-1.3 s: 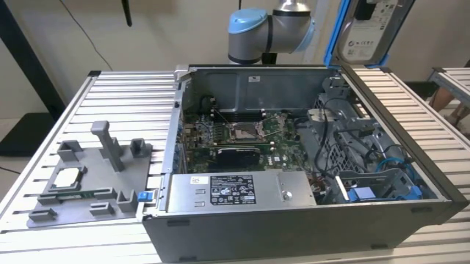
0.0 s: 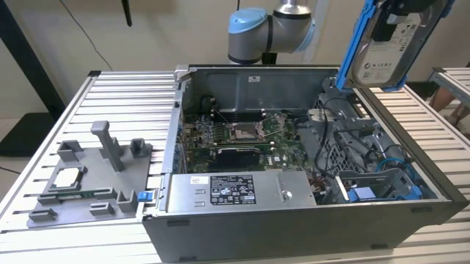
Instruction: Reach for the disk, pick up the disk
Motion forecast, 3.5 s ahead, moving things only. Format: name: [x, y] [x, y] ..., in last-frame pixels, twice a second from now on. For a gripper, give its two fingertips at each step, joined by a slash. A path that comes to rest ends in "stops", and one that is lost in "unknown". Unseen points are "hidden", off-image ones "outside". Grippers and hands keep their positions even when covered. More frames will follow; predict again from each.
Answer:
hard disk in blue caddy: [388, 40] [395, 50] [402, 59] [410, 69] [419, 81] [425, 92] [427, 99] [425, 105]
gripper: [377, 51]/[377, 51] [383, 61]/[383, 61] [390, 73]/[390, 73] [398, 84]/[398, 84] [406, 96]/[406, 96] [413, 108]/[413, 108] [414, 116]/[414, 116] [413, 120]/[413, 120]

